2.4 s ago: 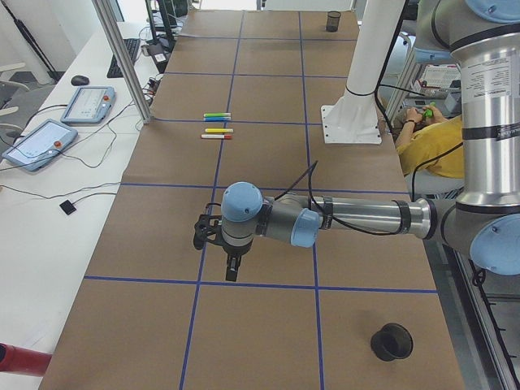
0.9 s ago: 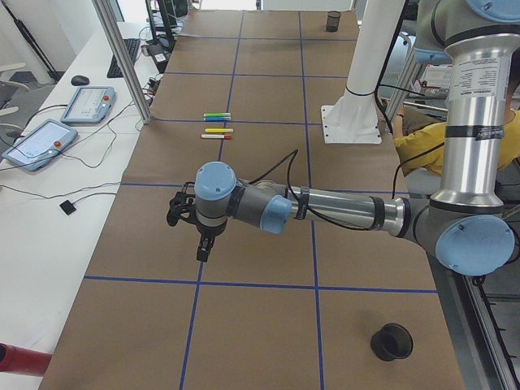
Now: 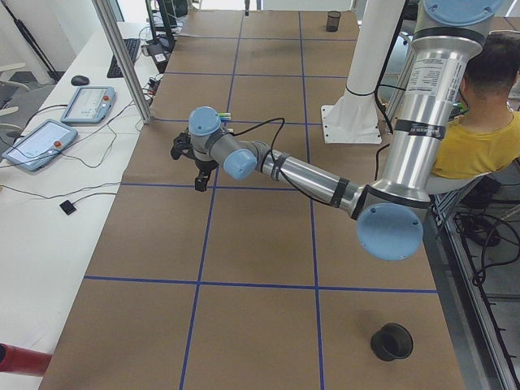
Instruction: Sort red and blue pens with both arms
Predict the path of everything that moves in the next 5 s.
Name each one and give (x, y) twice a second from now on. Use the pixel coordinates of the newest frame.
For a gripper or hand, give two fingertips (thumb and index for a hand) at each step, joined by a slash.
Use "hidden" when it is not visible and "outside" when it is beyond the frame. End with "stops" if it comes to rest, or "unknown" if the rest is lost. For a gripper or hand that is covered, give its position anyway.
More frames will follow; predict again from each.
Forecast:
hand on the left: outside outside outside (405, 111)/(402, 108) (405, 111)/(402, 108) (405, 111)/(402, 108) (410, 113)/(407, 109) (414, 114)/(412, 110) (419, 116)/(416, 111) stops
robot's left gripper: (204, 190)/(213, 169) (221, 160)/(227, 142) (226, 147)/(230, 132) (226, 139)/(228, 126) (231, 138)/(232, 129) (231, 140)/(233, 133) (229, 141)/(231, 134) (228, 141)/(229, 134) stops

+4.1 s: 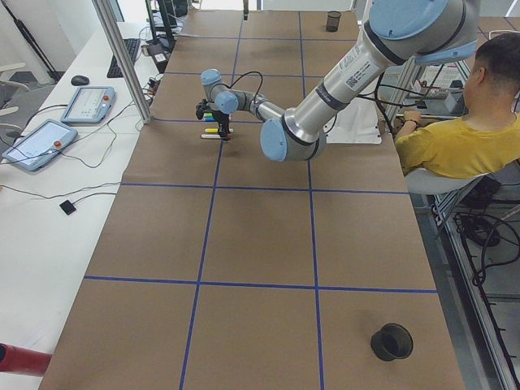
white marker with red cap: (216, 136) (216, 136) (216, 136) (216, 136) (216, 135) (216, 131) (216, 126) (228, 146) (253, 194) (278, 243) (312, 286)
robot's left gripper: (227, 141)/(228, 135) (227, 139)/(228, 136) (228, 139)/(228, 137) (227, 140)/(228, 137) (227, 138)/(228, 136) (226, 132)/(227, 129) (225, 125)/(226, 123) (233, 139)/(235, 136) (241, 178)/(244, 175) (268, 244)/(272, 242) (326, 311)/(331, 308)

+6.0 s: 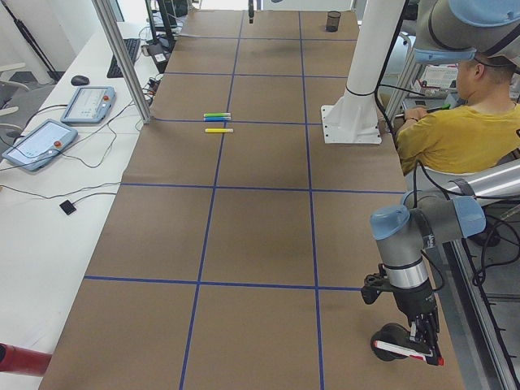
white marker with red cap: (409, 353) (414, 350) (419, 347) (416, 347) (410, 348) (415, 344) (420, 345) (423, 346) (414, 347) (394, 341) (393, 339)
hand on the left: (427, 114)/(423, 109) (410, 104)/(405, 100) (393, 95)/(387, 90) (388, 93)/(382, 88) (388, 93)/(382, 88) (388, 93)/(382, 88) (406, 103)/(401, 98) (422, 113)/(419, 108) stops
robot's left gripper: (434, 365)/(436, 360) (439, 358)/(441, 352) (446, 360)/(449, 355) (433, 364)/(436, 358) (433, 362)/(435, 356) (436, 358)/(438, 352) (446, 359)/(448, 353) (446, 360)/(449, 354) (445, 360)/(448, 353) (444, 362)/(448, 351) (423, 356)/(431, 339)

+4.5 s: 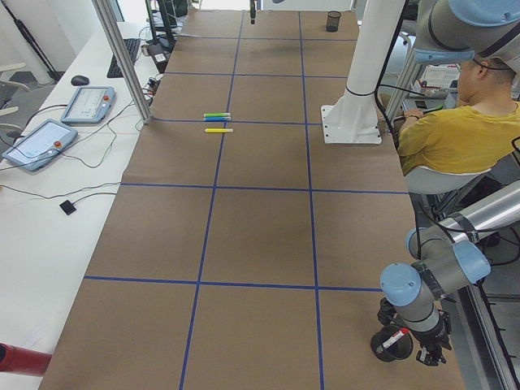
hand on the left: (422, 115)/(418, 110) (422, 114)/(418, 109) (421, 113)/(417, 108) (420, 112)/(416, 107) (417, 109)/(414, 104) (414, 106)/(410, 100) (412, 103)/(408, 98) (413, 104)/(409, 99) (414, 107)/(410, 102) (411, 111)/(407, 106) (408, 111)/(405, 106)
robot's left gripper: (443, 362)/(448, 350) (420, 355)/(428, 336) (377, 333)/(393, 306) (331, 305)/(344, 277) (287, 279)/(291, 249) (266, 280)/(266, 250) stops
robot's right gripper: (254, 31)/(254, 24) (254, 31)/(254, 24) (254, 31)/(253, 24) (254, 31)/(253, 24) (252, 31)/(251, 24) (241, 40)/(243, 35) (235, 60)/(239, 54) (235, 83)/(240, 76) (225, 108)/(231, 98) (225, 113)/(228, 102) (223, 117)/(225, 109)

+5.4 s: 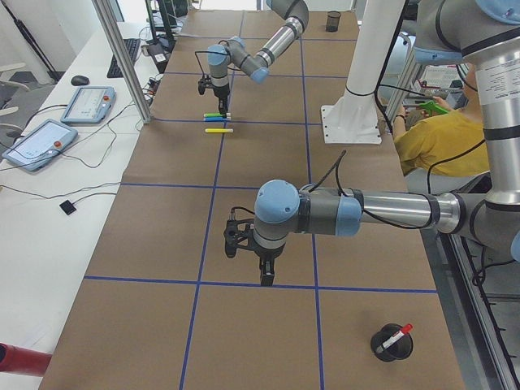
blue marker: (218, 119) (218, 119) (218, 119) (218, 119) (217, 117) (216, 113) (217, 100) (220, 86) (227, 69) (234, 53) (244, 37)
hand on the left: (405, 111)/(403, 106) (407, 114)/(403, 108) (409, 117)/(405, 111) (413, 119)/(409, 114) stops
hand on the right: (437, 104)/(433, 98) (432, 111)/(427, 107) (429, 115)/(424, 112) (431, 113)/(426, 109) (433, 110)/(429, 106) (436, 107)/(432, 102) (437, 107)/(433, 103) (438, 107)/(433, 103) (436, 106)/(431, 102) (434, 106)/(429, 102) (429, 108)/(423, 104)
robot's right gripper: (223, 121)/(225, 115) (226, 123)/(227, 118) (228, 124)/(229, 120) (229, 125)/(229, 121) (229, 124)/(229, 122) (227, 121)/(227, 119) (228, 111)/(228, 109) (234, 96)/(234, 94) (240, 76)/(240, 75) (248, 62)/(248, 61) (256, 47)/(255, 46)

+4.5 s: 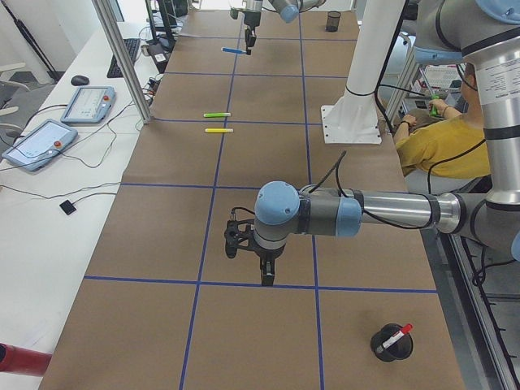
blue marker: (235, 51) (245, 36) (253, 25) hidden hidden hidden hidden hidden hidden hidden hidden
hand on the right: (434, 106)/(429, 102) (429, 108)/(423, 104) (425, 110)/(418, 107) (424, 113)/(418, 109) (424, 116)/(417, 112) stops
robot's right gripper: (249, 61)/(248, 60) (256, 46)/(255, 45) (269, 29)/(268, 27) (291, 17)/(289, 16) (312, 5)/(310, 4) outside outside outside outside outside (345, 3)/(343, 2)

